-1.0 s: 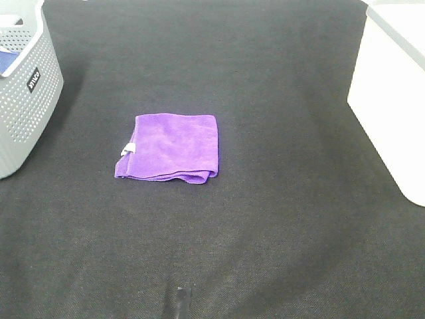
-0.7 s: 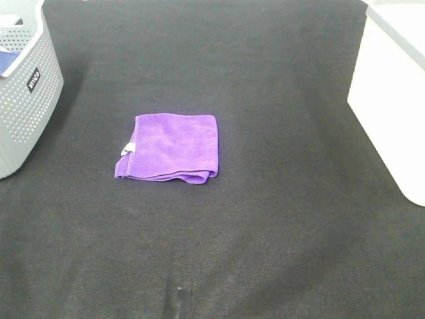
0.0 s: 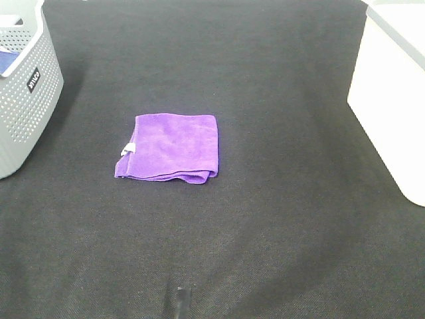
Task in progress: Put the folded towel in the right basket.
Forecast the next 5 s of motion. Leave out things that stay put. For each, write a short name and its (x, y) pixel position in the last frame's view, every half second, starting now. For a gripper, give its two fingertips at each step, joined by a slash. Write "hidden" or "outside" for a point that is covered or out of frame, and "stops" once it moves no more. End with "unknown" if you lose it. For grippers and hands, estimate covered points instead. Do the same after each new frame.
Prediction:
black robot gripper: outside outside outside outside outside outside outside (218, 79)/(268, 108) (209, 89)/(257, 116) (193, 106)/(235, 131) (177, 124)/(214, 147)

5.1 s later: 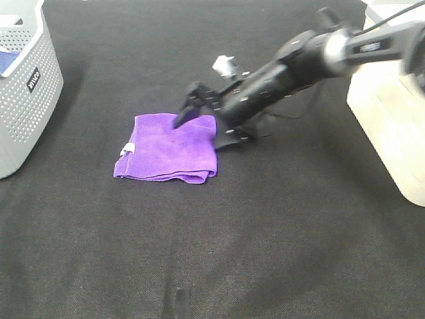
black robot gripper: (175, 126)/(211, 149) (170, 129)/(189, 134) outside outside outside outside outside outside outside outside outside

